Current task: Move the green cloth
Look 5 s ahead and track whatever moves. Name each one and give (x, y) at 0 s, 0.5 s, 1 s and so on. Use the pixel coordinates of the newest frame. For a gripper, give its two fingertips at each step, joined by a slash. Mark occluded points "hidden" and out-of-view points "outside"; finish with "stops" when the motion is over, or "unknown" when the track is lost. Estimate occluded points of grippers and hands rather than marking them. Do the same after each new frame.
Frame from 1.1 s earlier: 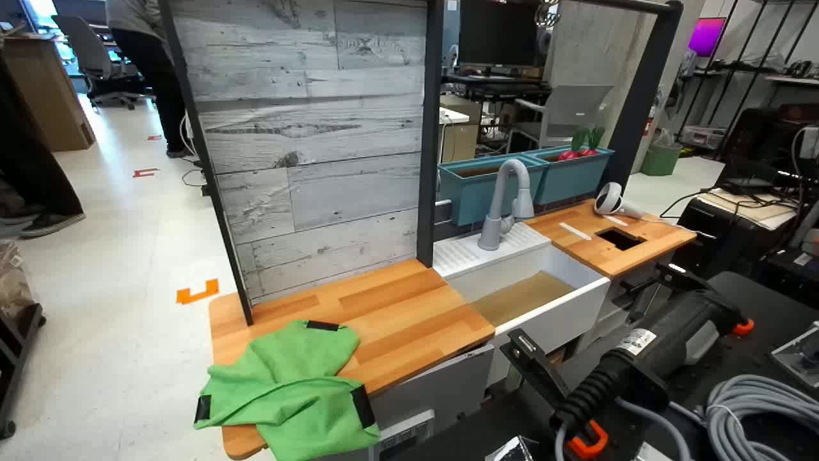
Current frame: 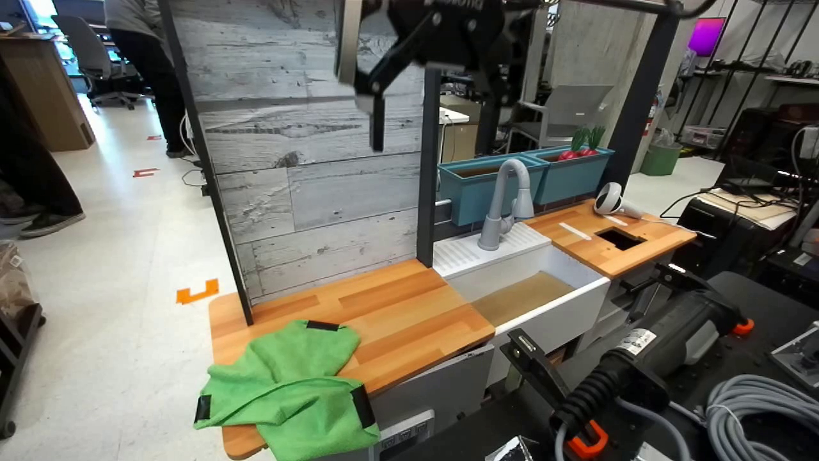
green cloth: (290, 389) (290, 389) (290, 389) (290, 389) (290, 389) (290, 389) (290, 389) (292, 388) (316, 373) (367, 356) (414, 341)
gripper: (483, 148)/(384, 145) (414, 273)/(332, 287) (359, 317)/(286, 333) (360, 314)/(288, 329) (329, 334)/(255, 348) (311, 343)/(241, 357) (310, 354)/(244, 368) (309, 357)/(245, 371) (335, 341)/(276, 351) (393, 330)/(342, 334) (443, 321)/(395, 320)

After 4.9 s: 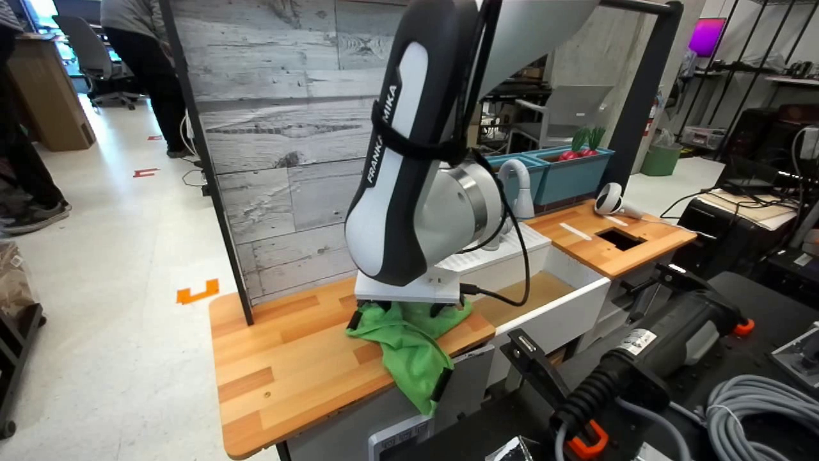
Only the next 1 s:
green cloth: (412, 342) (427, 338) (442, 333)
gripper: (435, 322)/(387, 321) (472, 313)/(424, 308) (455, 296)/(403, 289)

